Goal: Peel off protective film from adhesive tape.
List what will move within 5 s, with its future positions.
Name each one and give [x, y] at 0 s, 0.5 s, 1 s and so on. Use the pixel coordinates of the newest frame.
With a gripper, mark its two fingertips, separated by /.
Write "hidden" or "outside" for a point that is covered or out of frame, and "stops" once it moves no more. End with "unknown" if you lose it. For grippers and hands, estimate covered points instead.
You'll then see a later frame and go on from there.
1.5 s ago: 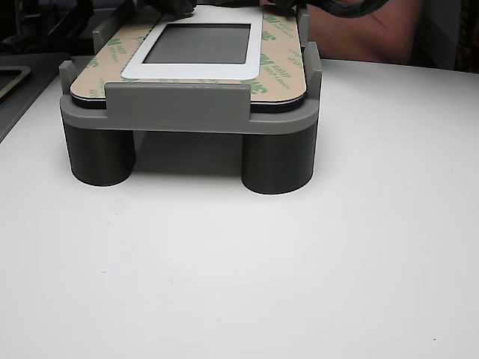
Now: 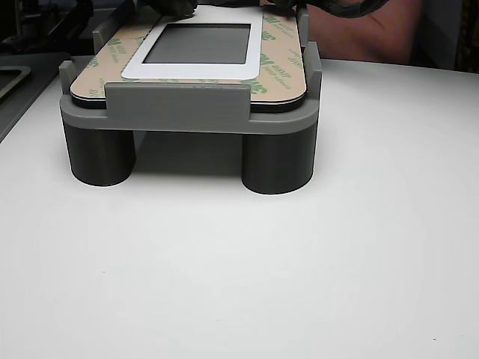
left gripper: [180, 16]/[190, 13] [179, 16]/[189, 13] [178, 16]/[188, 13] [176, 16]/[186, 12] [173, 15]/[183, 12] [171, 14]/[181, 11] stops

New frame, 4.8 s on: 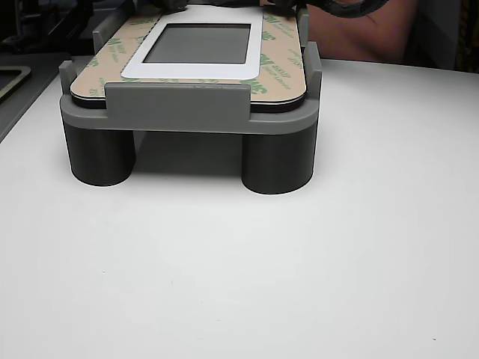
left gripper: [171, 11]/[182, 8] [170, 10]/[181, 7] [169, 9]/[179, 6] [169, 10]/[179, 6] [170, 10]/[180, 7] [169, 10]/[180, 7] [167, 10]/[179, 7] [165, 8]/[176, 5] [162, 6]/[173, 3] [161, 8]/[171, 5] [162, 13]/[173, 8]

